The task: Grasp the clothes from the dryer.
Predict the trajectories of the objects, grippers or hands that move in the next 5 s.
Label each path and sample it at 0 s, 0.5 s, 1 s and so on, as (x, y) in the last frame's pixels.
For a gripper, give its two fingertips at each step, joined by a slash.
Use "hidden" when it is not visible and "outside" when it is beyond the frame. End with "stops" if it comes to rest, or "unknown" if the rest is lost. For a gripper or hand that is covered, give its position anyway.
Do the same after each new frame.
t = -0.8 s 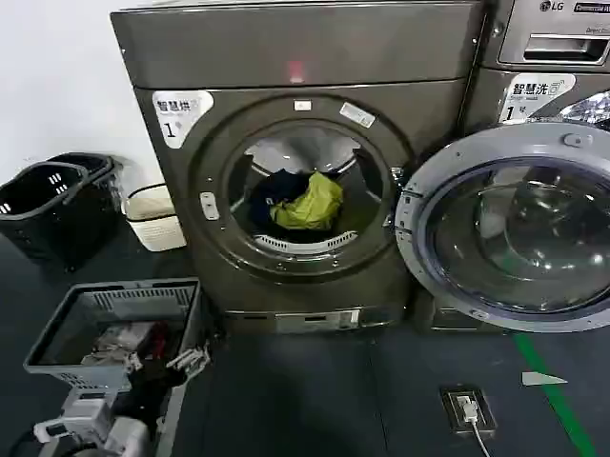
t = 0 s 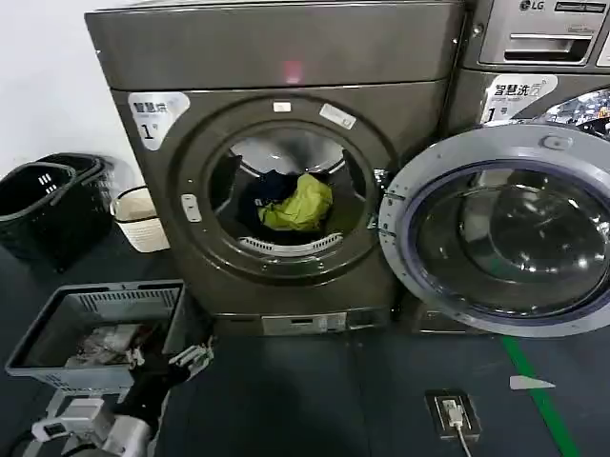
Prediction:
yellow-green garment: (297, 205) (284, 206) (268, 208) (267, 209) (269, 217) (270, 227) (271, 239) (271, 251) (265, 272) (262, 284) (262, 284)
robot's left gripper: (180, 307)/(219, 307) (182, 307)/(220, 307) (184, 307)/(222, 307) (188, 303)/(227, 304) (194, 300)/(232, 303) (195, 300)/(233, 303) (193, 299)/(231, 302) (195, 299)/(233, 302) (199, 298)/(237, 302) (209, 284)/(245, 289) (229, 239)/(259, 241)

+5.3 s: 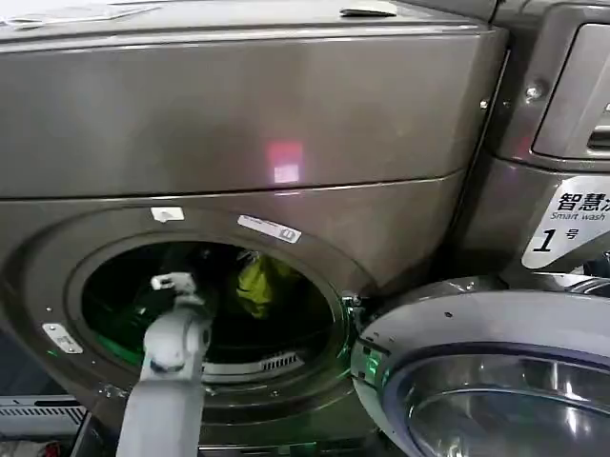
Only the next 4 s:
yellow-green garment: (262, 284) (262, 284) (262, 284) (262, 283) (262, 282) (263, 276) (260, 268) (253, 270) (249, 271)
robot's left gripper: (243, 216)/(271, 218) (269, 194)/(293, 198) (303, 211)/(317, 229) (281, 241)/(284, 264) (275, 267)/(275, 267) (289, 248)/(289, 248) (291, 206)/(291, 206) (261, 195)/(261, 195) (248, 213)/(248, 213)

